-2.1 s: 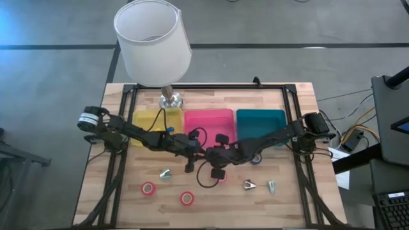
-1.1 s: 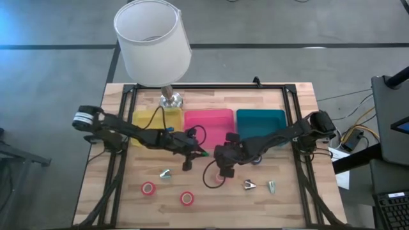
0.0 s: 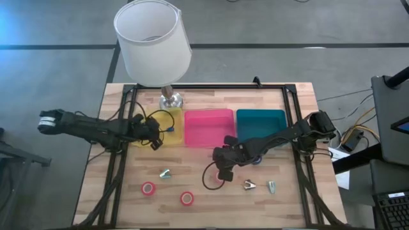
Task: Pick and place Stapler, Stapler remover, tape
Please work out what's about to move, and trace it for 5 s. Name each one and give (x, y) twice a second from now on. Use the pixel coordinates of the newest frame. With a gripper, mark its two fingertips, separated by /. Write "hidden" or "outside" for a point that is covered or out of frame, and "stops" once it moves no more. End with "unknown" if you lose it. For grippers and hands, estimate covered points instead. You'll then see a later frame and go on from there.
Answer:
teal staple remover: (166, 174) (166, 174) (166, 174) (166, 174) (166, 174) hidden hidden hidden (194, 141) (197, 132) (201, 130)
robot's left gripper: (156, 129)/(158, 131) (156, 129)/(159, 132) (162, 122)/(166, 129) (171, 147)/(172, 155) (168, 168)/(168, 176) (166, 167)/(167, 174) (167, 167)/(168, 172) (177, 160)/(178, 163) (195, 135)/(196, 137) (198, 119)/(199, 122) (203, 125)/(204, 127)
robot's right gripper: (218, 163)/(220, 157) (217, 163)/(218, 157) (216, 163)/(216, 158) (212, 163)/(212, 158) (212, 163)/(212, 158) (209, 161)/(208, 156) (208, 160)/(208, 156) (208, 160)/(208, 156) (220, 166)/(220, 164) (230, 172)/(230, 170) (233, 172)/(233, 170)

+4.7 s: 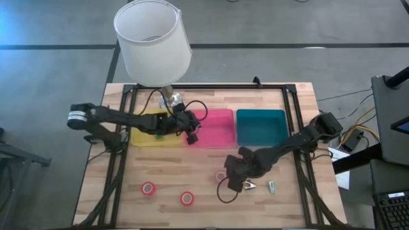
teal staple remover: (196, 130) (203, 131) (208, 131) stops
robot's left gripper: (199, 120)/(200, 123) (205, 127)/(205, 129) (207, 122)/(209, 127) (206, 117)/(209, 125) (198, 115)/(201, 122) (199, 118)/(201, 125) stops
robot's right gripper: (231, 172)/(232, 170) (233, 172)/(234, 170) (234, 172)/(234, 170) (238, 176)/(239, 174) (254, 174)/(256, 172) (251, 179)/(253, 178) (251, 183)/(252, 181) (251, 190)/(252, 187) (252, 192)/(253, 185) (253, 196)/(253, 188) (250, 195)/(250, 188)

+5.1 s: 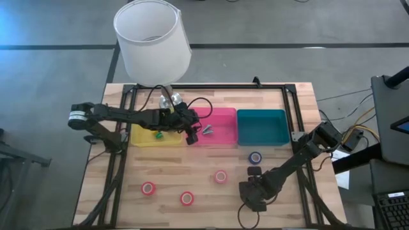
robot's left gripper: (198, 119)/(200, 126) (198, 120)/(200, 126) (198, 123)/(199, 130) (195, 132)/(197, 140) (195, 141)/(196, 148) (195, 141)/(196, 149) (197, 146)/(196, 154) (199, 164)/(195, 172) (200, 159)/(197, 167) stops
robot's right gripper: (250, 195)/(249, 188) (245, 191)/(245, 188) (230, 160)/(231, 156) (221, 130)/(223, 127) (224, 128)/(226, 125) (223, 129)/(225, 124) (230, 135)/(232, 128) (248, 159)/(252, 153) (268, 190)/(274, 186) stops

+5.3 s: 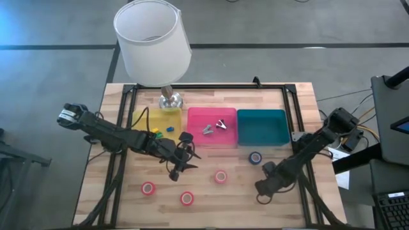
robot's right gripper: (268, 187)/(273, 185) (256, 181)/(258, 179) (228, 156)/(229, 153) (222, 125)/(223, 121) (221, 136)/(223, 133) (222, 137)/(223, 132) (220, 136)/(222, 130) (237, 153)/(240, 146) (252, 171)/(256, 165) (251, 169)/(255, 163) (251, 166)/(255, 161)

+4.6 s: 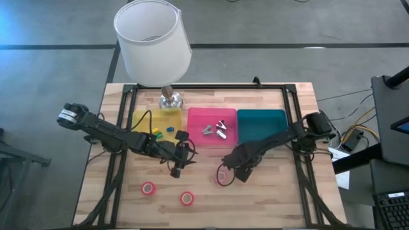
robot's right gripper: (249, 169)/(252, 163) (251, 166)/(255, 160) (253, 163)/(257, 158) (254, 164)/(258, 159) (249, 163)/(251, 161) (237, 167)/(238, 165) (246, 142)/(247, 140) (252, 126)/(253, 125) (247, 127)/(248, 126) (246, 128)/(247, 125) (246, 126)/(249, 122)

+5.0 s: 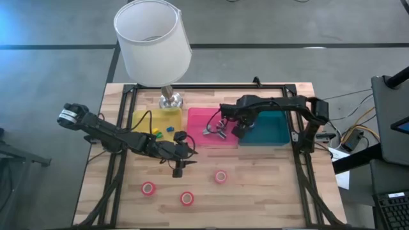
robot's right gripper: (246, 126)/(249, 122) (241, 141)/(244, 137) (223, 172)/(226, 169) (222, 176)/(225, 172) (224, 176)/(227, 172) (220, 176)/(223, 172) (223, 174)/(225, 170) (222, 175)/(225, 170) (223, 175)/(225, 170) (222, 173)/(224, 169) (223, 170)/(223, 170)

